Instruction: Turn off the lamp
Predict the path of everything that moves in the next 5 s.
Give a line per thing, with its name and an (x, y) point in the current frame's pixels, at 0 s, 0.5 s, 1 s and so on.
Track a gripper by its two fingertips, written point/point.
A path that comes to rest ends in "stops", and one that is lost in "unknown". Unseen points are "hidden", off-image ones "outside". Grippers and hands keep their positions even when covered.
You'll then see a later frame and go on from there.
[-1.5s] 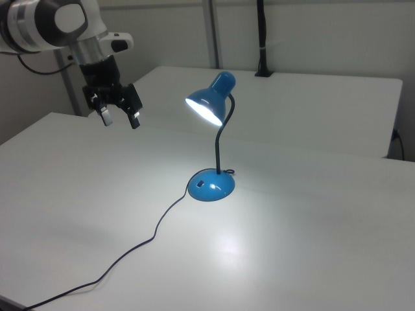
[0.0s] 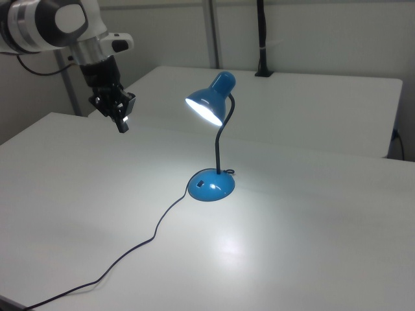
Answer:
gripper: (126, 131)/(126, 131) (128, 138)/(128, 138) (157, 165)/(156, 165) (177, 177)/(176, 177) (189, 183)/(189, 183) (197, 185)/(197, 185) (198, 185)/(198, 184) (199, 186)/(198, 186) (189, 195)/(189, 195) (154, 176)/(150, 175) (146, 147)/(132, 145)

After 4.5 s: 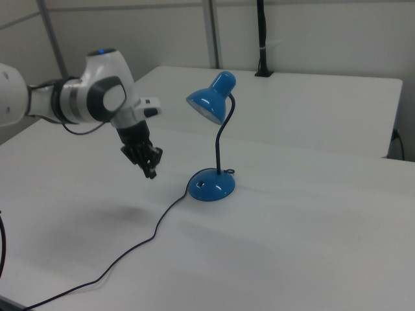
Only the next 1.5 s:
gripper: (155, 178)/(152, 177) (145, 149)/(133, 147) (147, 130)/(123, 128) (146, 127)/(122, 124)

